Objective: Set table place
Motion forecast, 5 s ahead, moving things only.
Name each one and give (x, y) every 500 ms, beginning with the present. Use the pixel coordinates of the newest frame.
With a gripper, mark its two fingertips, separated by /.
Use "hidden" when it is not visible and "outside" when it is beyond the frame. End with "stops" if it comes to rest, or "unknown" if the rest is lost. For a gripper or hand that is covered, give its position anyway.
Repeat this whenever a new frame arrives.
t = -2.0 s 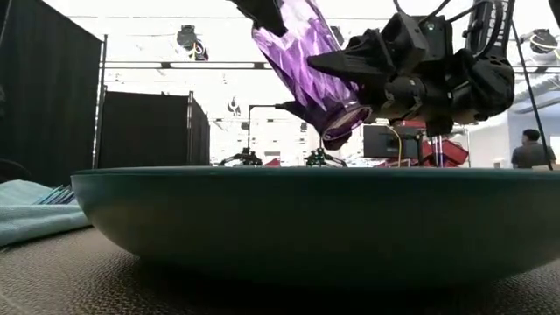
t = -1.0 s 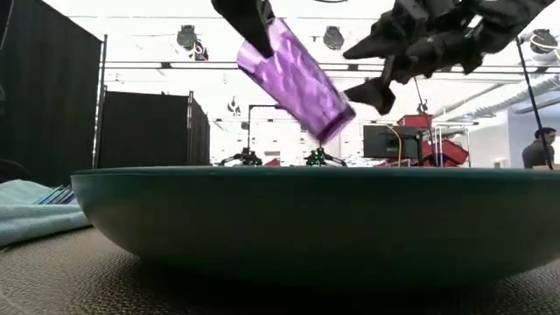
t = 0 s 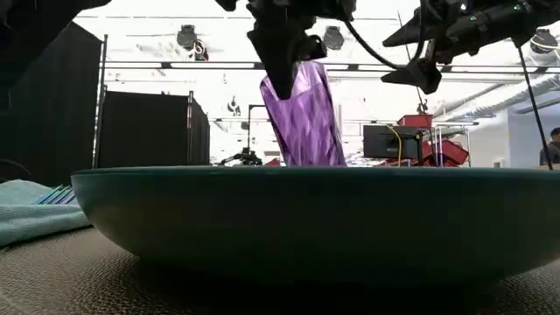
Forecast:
purple faceted cup: (305, 132) (304, 136) (307, 137) (311, 136) (313, 136) (312, 136) (311, 133) (310, 119) (351, 111) (399, 125) (405, 141)
left gripper: (284, 100)/(285, 93) (283, 102)/(284, 94) (283, 87)/(280, 80) (284, 62)/(275, 57) outside outside outside outside (173, 6)/(172, 3) outside outside
right gripper: (382, 44)/(381, 79) (382, 44)/(381, 79) (382, 44)/(382, 79) (382, 44)/(382, 79) (370, 42)/(372, 80) (349, 40)/(357, 83) (334, 66)/(350, 100) (329, 87)/(340, 102) (360, 96)/(367, 97) (405, 106)/(410, 104) (415, 120)/(416, 118)

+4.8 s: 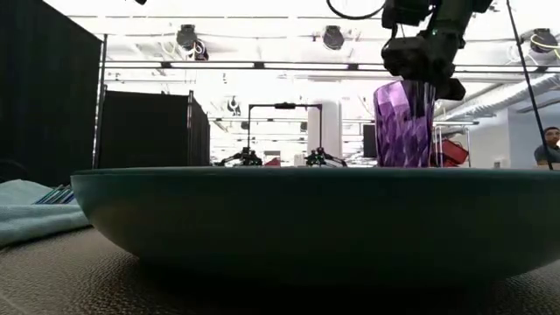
purple faceted cup: (404, 139) (406, 144) (408, 149) stops
left gripper: outside outside outside outside outside outside outside (161, 6)/(162, 14) (167, 36)/(168, 45) (150, 43)/(151, 51) (141, 60)/(144, 70)
right gripper: (415, 118)/(418, 116) (415, 123)/(411, 122) (415, 127)/(405, 127) (413, 117)/(404, 118) (427, 62)/(418, 74) (457, 0)/(442, 22) (492, 0)/(472, 13) (477, 8)/(473, 27) (468, 21)/(450, 46) (475, 47)/(448, 67) (477, 60)/(450, 79)

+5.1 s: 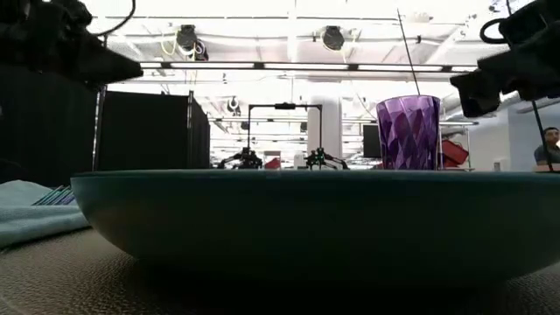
purple faceted cup: (409, 151) (409, 151) (409, 151) (409, 151) (409, 151) (409, 151) (409, 151) (396, 153) stops
left gripper: (140, 65)/(143, 74) (145, 67)/(149, 77) (148, 70)/(153, 80) stops
right gripper: (478, 62)/(450, 81) (478, 63)/(450, 81) (478, 64)/(450, 82) (477, 65)/(449, 82) (478, 65)/(450, 82) (478, 65)/(450, 82) (462, 72)/(441, 88) (431, 91)/(422, 101) stops

